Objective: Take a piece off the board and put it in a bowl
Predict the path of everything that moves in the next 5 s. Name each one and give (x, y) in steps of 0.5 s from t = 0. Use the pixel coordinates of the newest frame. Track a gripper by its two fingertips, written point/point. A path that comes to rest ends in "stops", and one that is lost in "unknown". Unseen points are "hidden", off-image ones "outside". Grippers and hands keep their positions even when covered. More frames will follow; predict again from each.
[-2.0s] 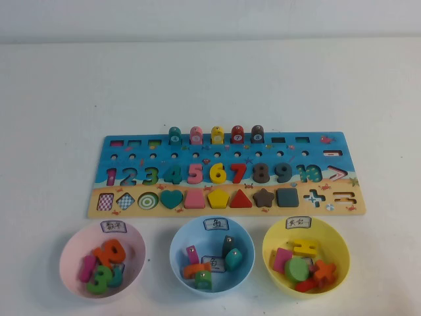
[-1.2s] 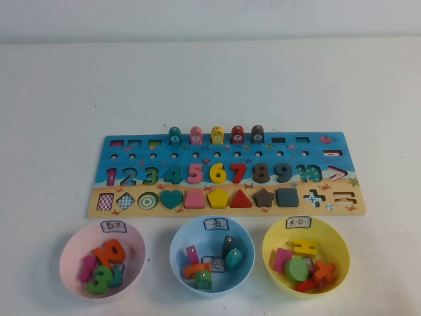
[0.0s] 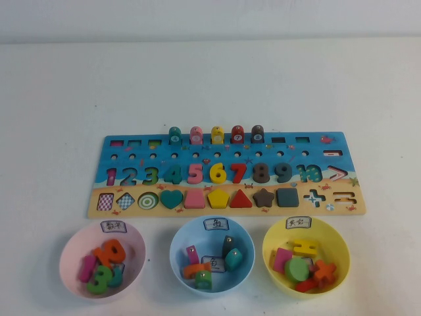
robot's right gripper: outside outside (377, 196)/(377, 196) (307, 181)/(311, 180) (296, 193)/(301, 184) (282, 206)/(281, 188) (285, 203)/(284, 184) (289, 207)/(287, 188) stops

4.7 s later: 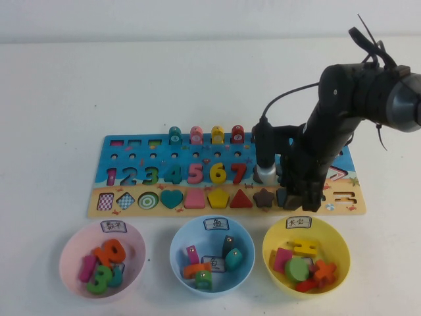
dark blue square block: (287, 197) (287, 197) (288, 193) (289, 182) hidden hidden hidden hidden (309, 281) stops
robot's right gripper: (289, 206)/(287, 188) (289, 207)/(287, 189) (289, 205)/(287, 190) (290, 186)/(289, 169) (277, 175)/(294, 167) (308, 257)/(328, 250) (309, 267)/(328, 260) (299, 271)/(317, 264) (297, 274)/(319, 266) (317, 251)/(319, 250) (381, 296)/(381, 295)

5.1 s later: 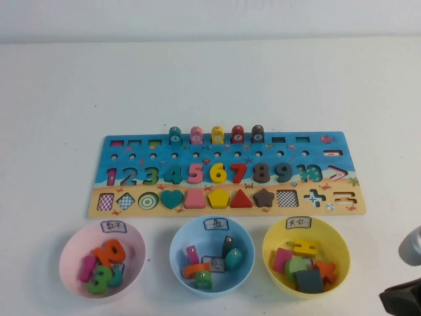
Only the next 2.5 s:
robot's right gripper: (390, 301)/(390, 301) (409, 288)/(409, 288) outside outside outside outside

